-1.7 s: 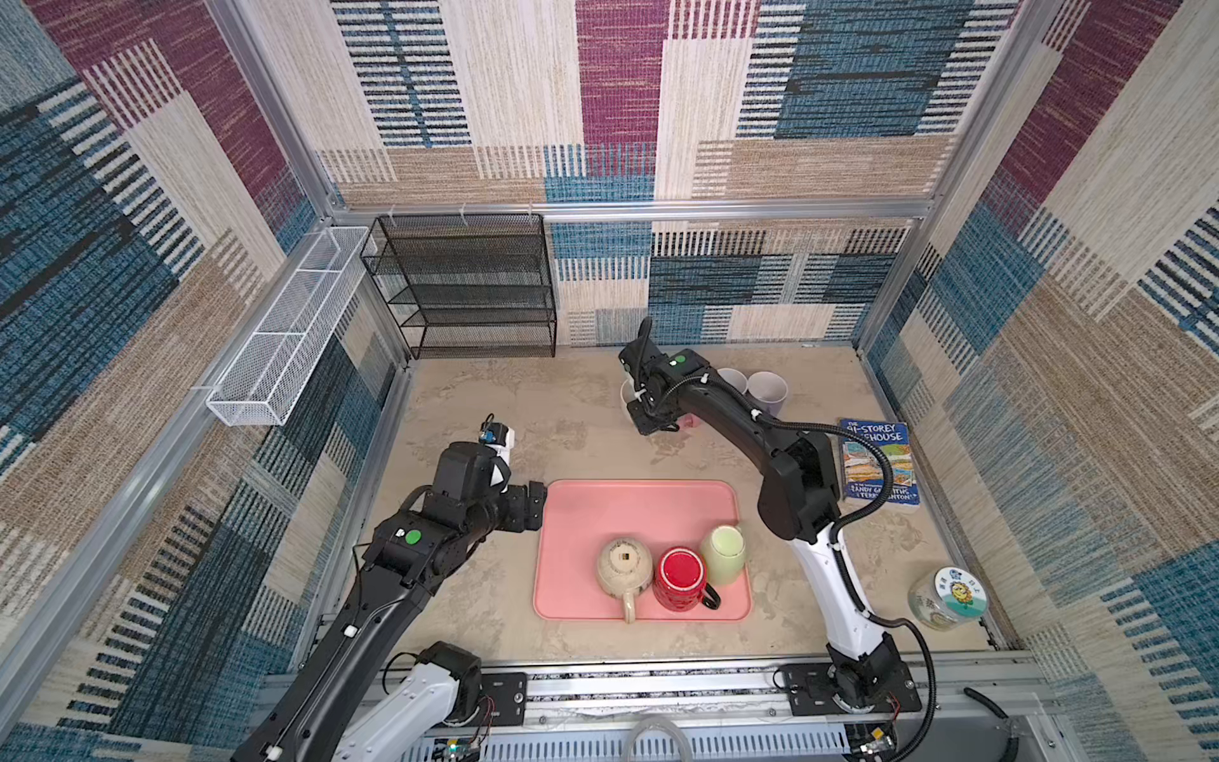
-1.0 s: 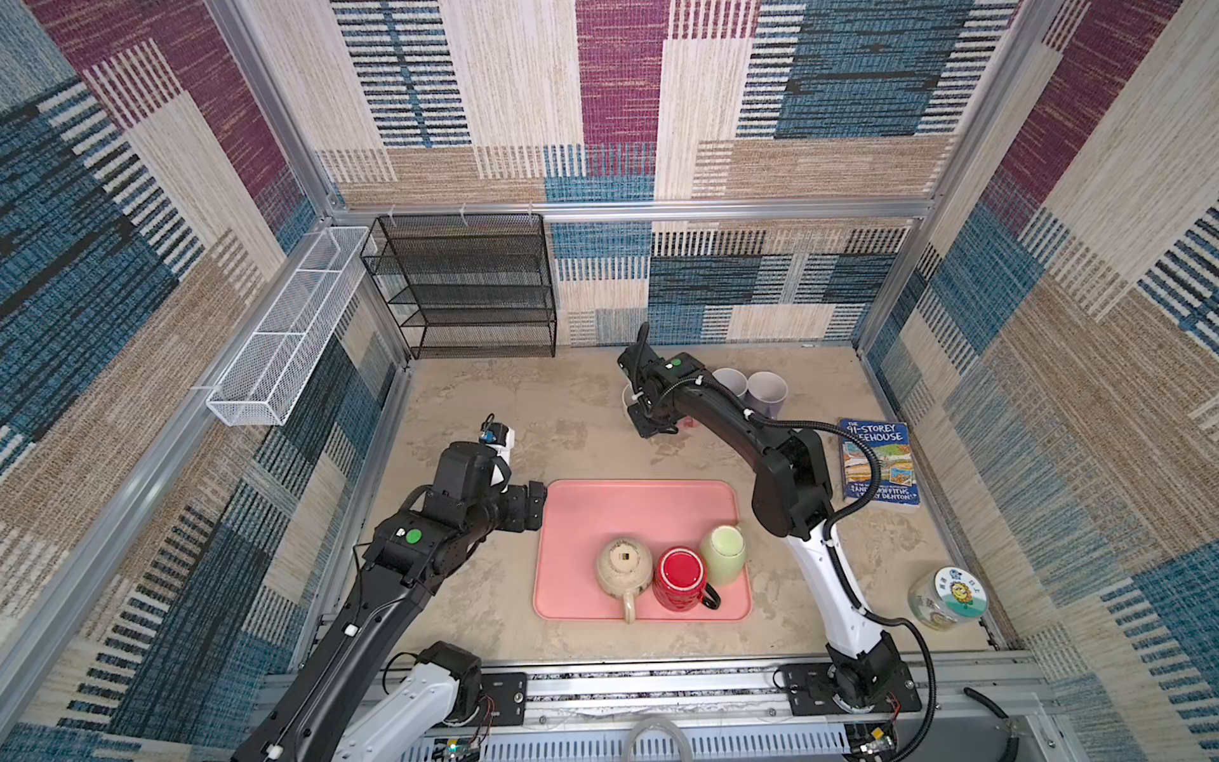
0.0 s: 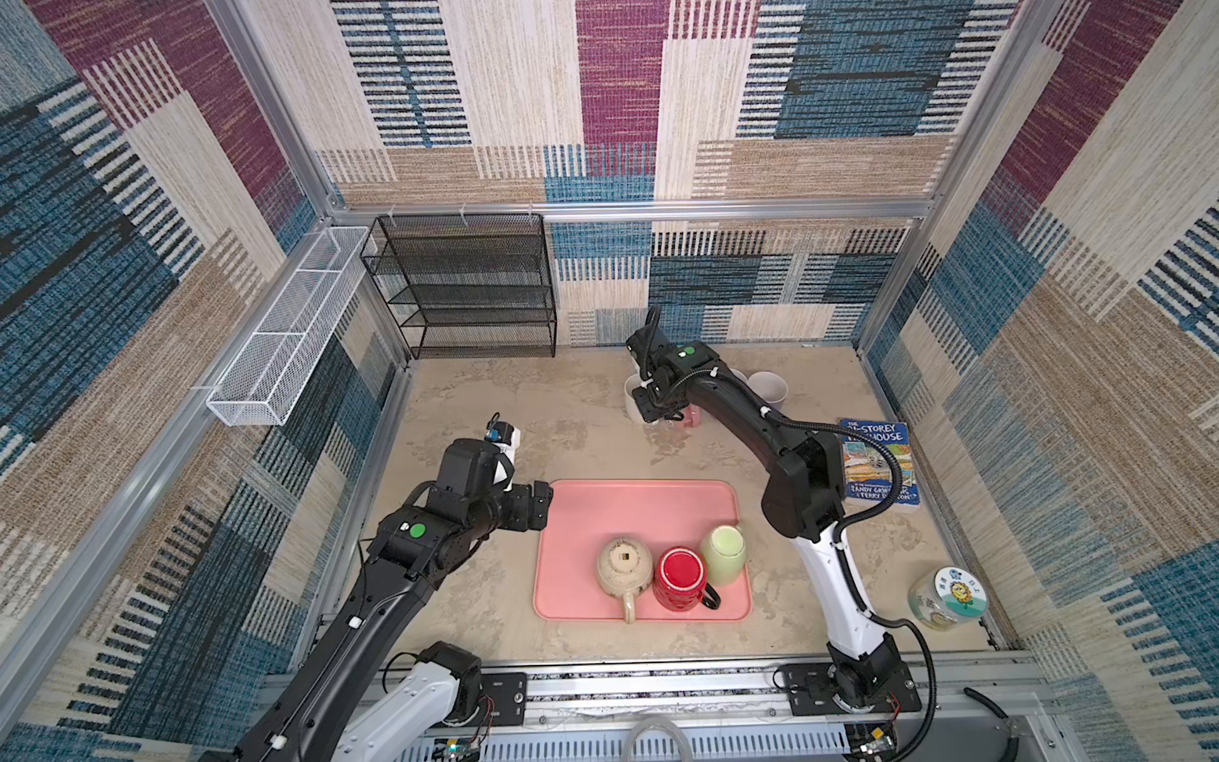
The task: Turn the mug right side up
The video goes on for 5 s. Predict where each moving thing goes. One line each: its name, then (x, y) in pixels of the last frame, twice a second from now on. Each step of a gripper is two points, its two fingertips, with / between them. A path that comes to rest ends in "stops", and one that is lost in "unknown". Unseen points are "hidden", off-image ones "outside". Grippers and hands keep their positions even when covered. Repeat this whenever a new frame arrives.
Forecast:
robot's left gripper: (502, 488)/(551, 493) (518, 493)/(565, 502) (533, 518)/(577, 531) (557, 547)/(599, 565) (583, 570)/(620, 587) (603, 585)/(638, 600) (611, 597)/(641, 607) (611, 596)/(631, 602) (606, 575)/(618, 578) (605, 554)/(626, 558) (605, 550)/(621, 555)
robot's right gripper: (648, 410)/(667, 402) (652, 407)/(677, 397) (655, 436)/(681, 425) (657, 468)/(683, 456) (665, 478)/(691, 465) (672, 482)/(699, 470) stops

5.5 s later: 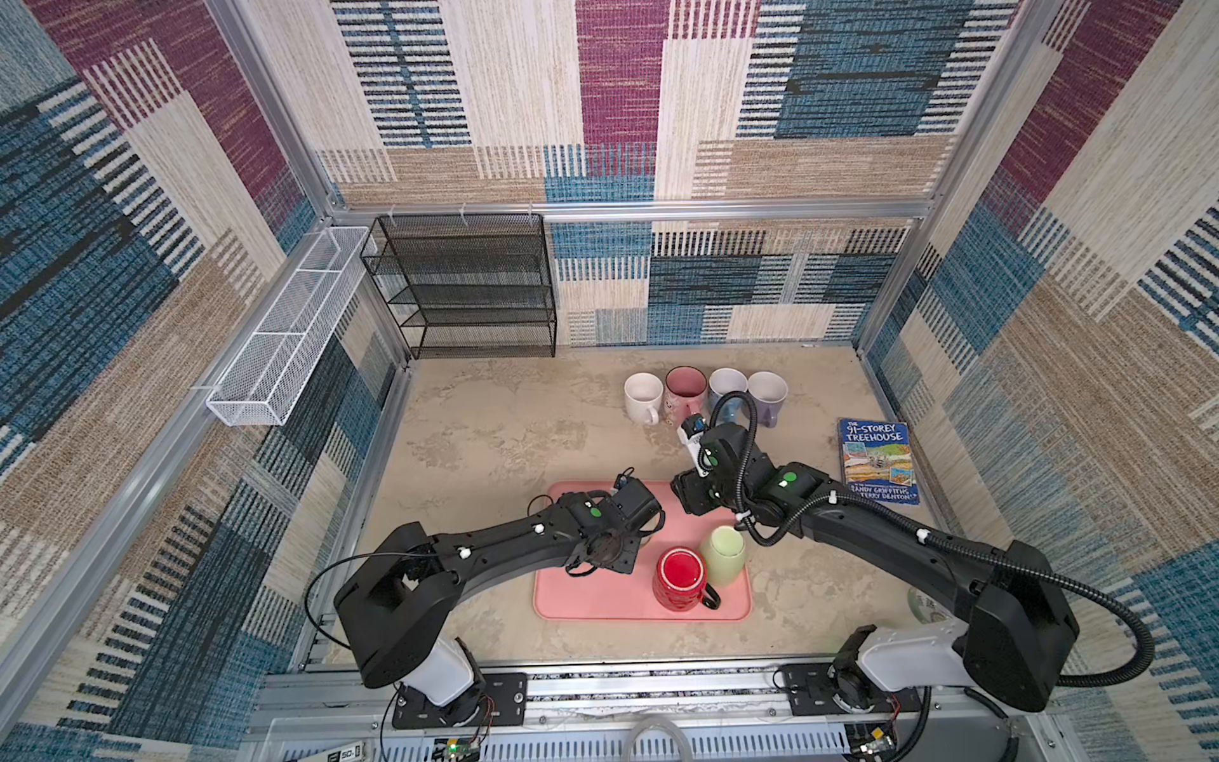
beige ceramic mug: hidden hidden hidden (621, 511) (608, 488) (611, 461) (621, 425) (629, 401) (631, 393) stops
robot's left gripper: (604, 548)/(621, 553) (608, 545)/(619, 548) (608, 540)/(618, 544) (602, 535)/(612, 538) (592, 517)/(602, 518) (602, 491)/(609, 489) (614, 456)/(619, 454) (623, 431)/(628, 428) (625, 425)/(629, 422) stops
robot's right gripper: (672, 486)/(699, 474) (673, 487)/(700, 475) (674, 484)/(702, 473) (682, 472)/(710, 462) (684, 476)/(708, 469) (672, 485)/(691, 480) (656, 477)/(671, 475) (644, 450)/(655, 451) (637, 429)/(642, 432) (634, 424)/(638, 427) (633, 420)/(635, 423)

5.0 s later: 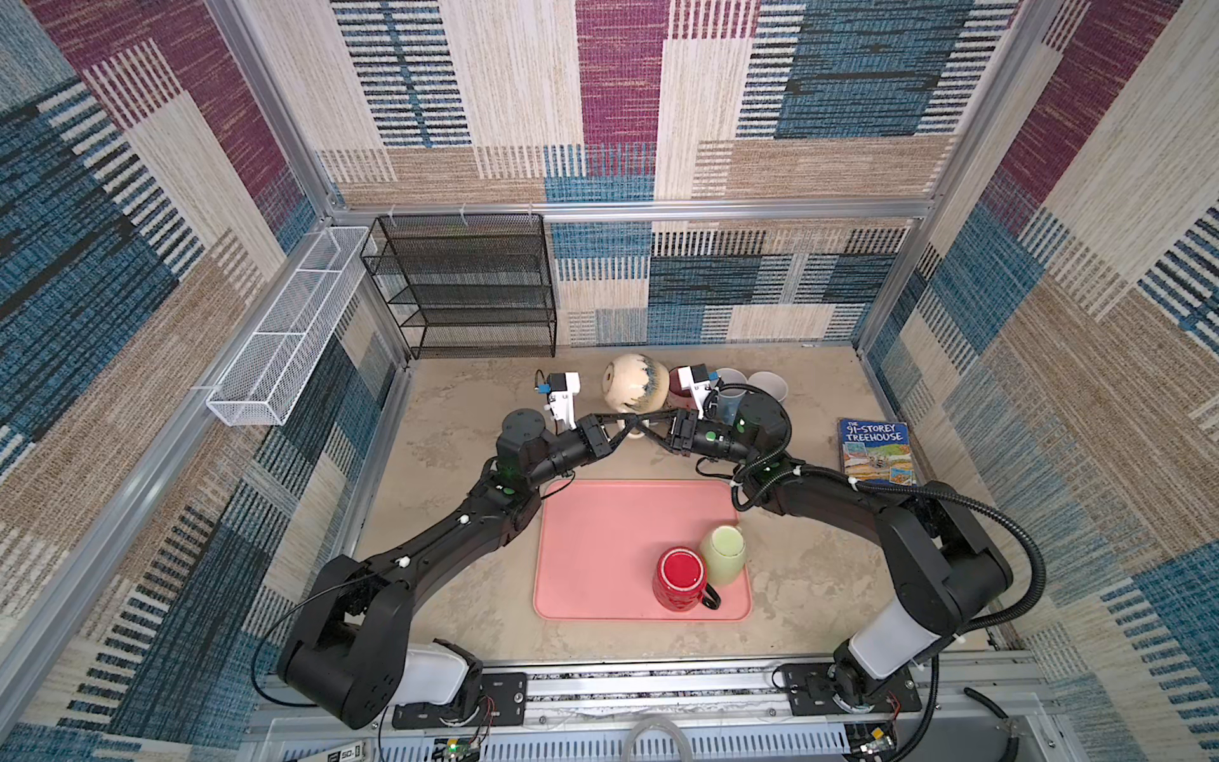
beige ceramic mug: (636, 387) (636, 385) (638, 387) (641, 390) (631, 402) (612, 402) (604, 398) (600, 399) stops
robot's left gripper: (632, 420)/(636, 418) (634, 420)/(637, 418) (632, 425)/(638, 422) (611, 431)/(628, 430) (571, 455)/(599, 456) (527, 488)/(562, 491) (505, 501)/(545, 508) stops
robot's right gripper: (633, 420)/(635, 423) (632, 420)/(632, 422) (636, 422)/(637, 424) (641, 423)/(643, 425) (633, 432)/(640, 433) (617, 432)/(624, 432) (608, 422)/(615, 420) stops

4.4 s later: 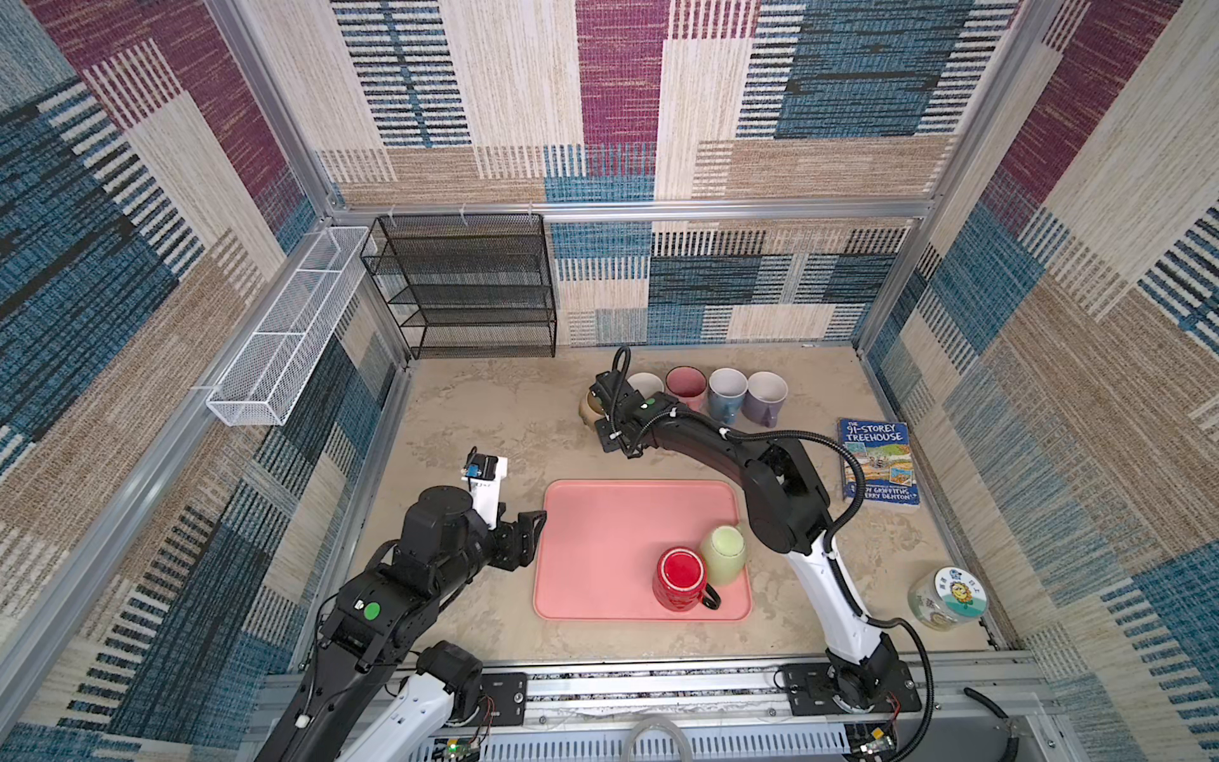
red mug with black handle: (682, 579) (682, 579) (682, 579) (682, 579) (682, 579) (682, 579) (681, 579) (675, 577) (650, 563) (610, 540) (605, 528)
robot's left gripper: (505, 506)/(545, 515) (505, 506)/(545, 515) (508, 506)/(548, 514) (519, 499)/(558, 505) (548, 509)/(585, 517) (563, 517)/(600, 526) (559, 521)/(597, 531) (557, 522)/(594, 531) (551, 524)/(589, 533) (537, 529)/(576, 539) (531, 532)/(570, 542)
robot's right gripper: (612, 431)/(619, 428) (609, 427)/(622, 423) (609, 421)/(628, 414) (632, 450)/(654, 439) (649, 512)/(670, 497) (672, 564)/(699, 545) (680, 594)/(709, 574) (683, 599)/(707, 582) (662, 584)/(679, 572) (618, 559)/(633, 547) (621, 544)/(631, 538)

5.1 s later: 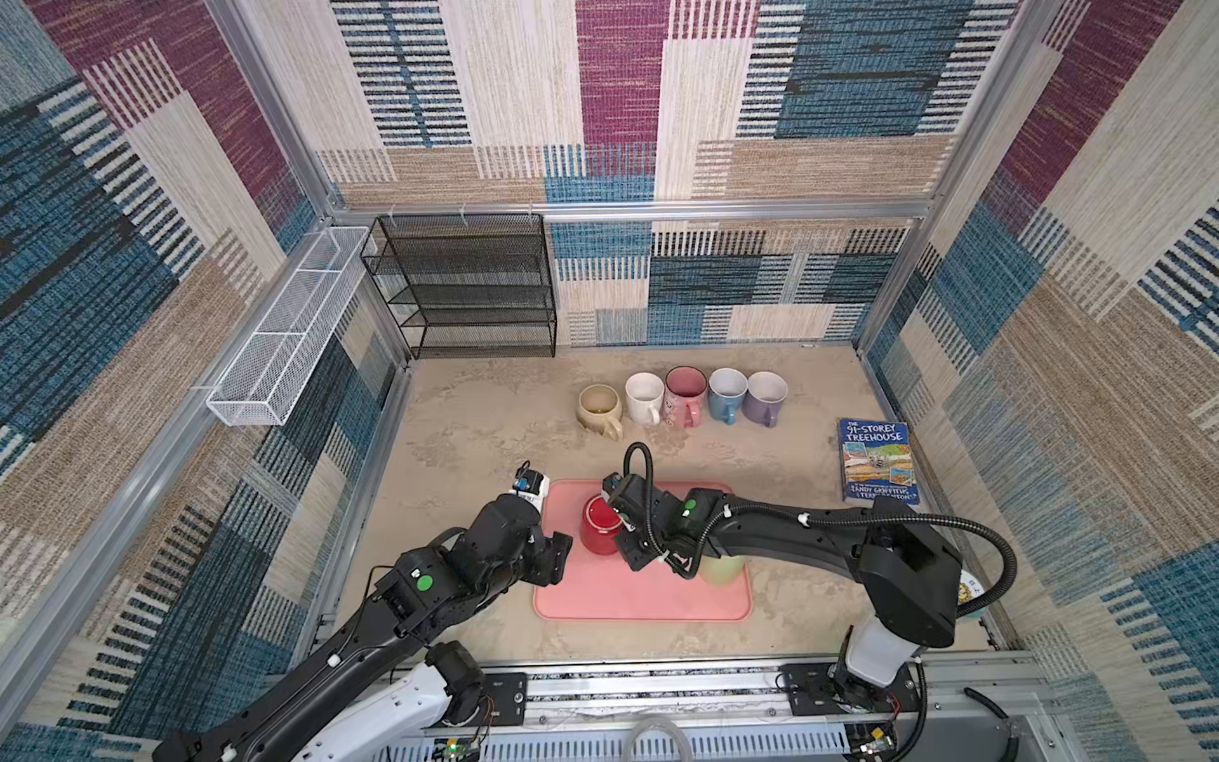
red mug with black handle: (606, 526) (612, 519) (616, 515) (617, 511) (617, 509) (613, 484) (616, 451) stops
robot's left gripper: (532, 532)/(571, 542) (534, 534)/(573, 544) (534, 538)/(572, 547) (536, 540)/(574, 549) (537, 544)/(574, 552) (556, 547)/(590, 556) (585, 524)/(610, 531) (606, 484)/(623, 494) (612, 474)/(621, 481) stops
robot's right gripper: (625, 544)/(633, 538) (623, 540)/(634, 532) (630, 531)/(637, 527) (630, 528)/(639, 522) (634, 525)/(639, 522) (631, 506)/(636, 503) (631, 471)/(635, 469) (634, 465)/(636, 462) (629, 477)/(630, 474) stops

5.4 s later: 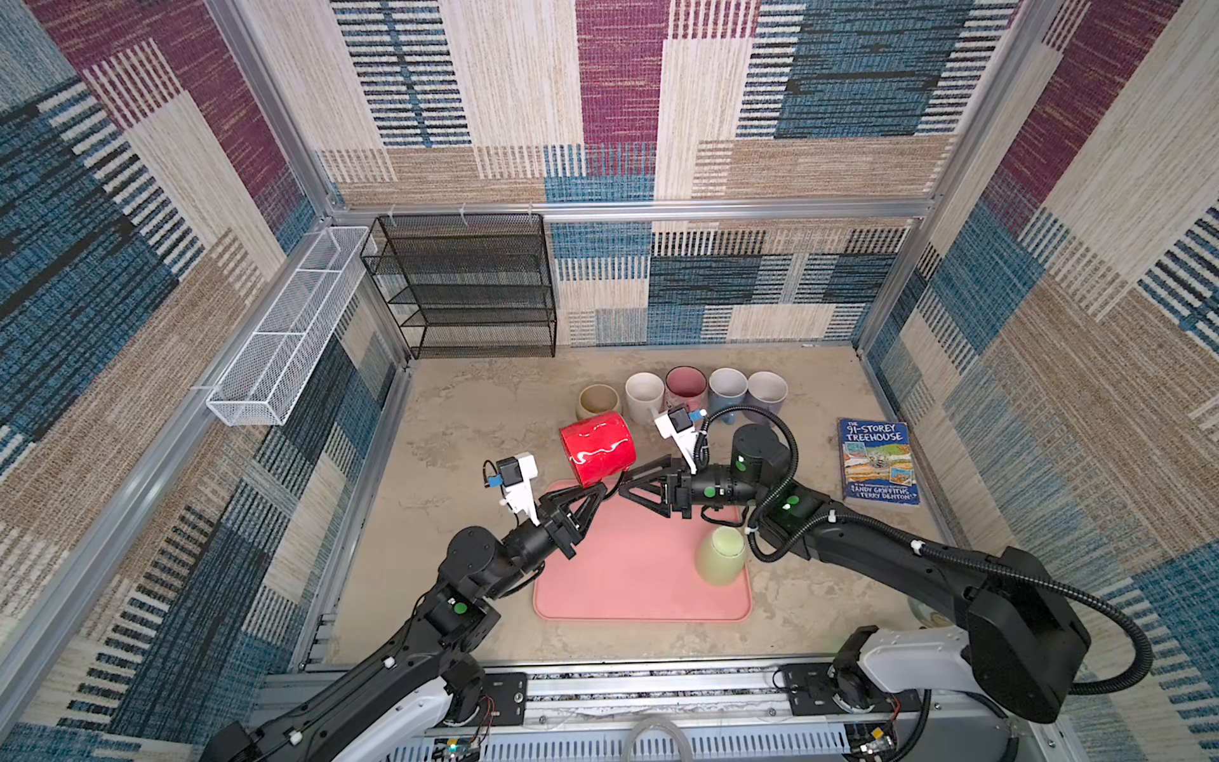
red mug with black handle: (598, 450) (572, 455) (553, 449) (545, 431) (551, 413) hidden hidden hidden hidden (554, 421) (554, 421)
robot's left gripper: (600, 483)/(603, 486) (563, 491)/(569, 491) (538, 483)/(547, 483) (533, 464)/(541, 464) (539, 443)/(547, 443) (540, 434)/(547, 435) (543, 432)/(550, 433) (545, 438)/(552, 438) (545, 439)/(552, 440) (540, 434)/(558, 436) (521, 426)/(562, 426)
robot's right gripper: (620, 490)/(624, 479) (625, 492)/(636, 477) (638, 496)/(654, 481) (648, 502)/(665, 486) (650, 504)/(668, 487) (648, 501)/(667, 484) (648, 497)/(667, 481) (649, 495)/(669, 479) (653, 494)/(674, 479) (662, 492)/(686, 478) (686, 498)/(717, 490)

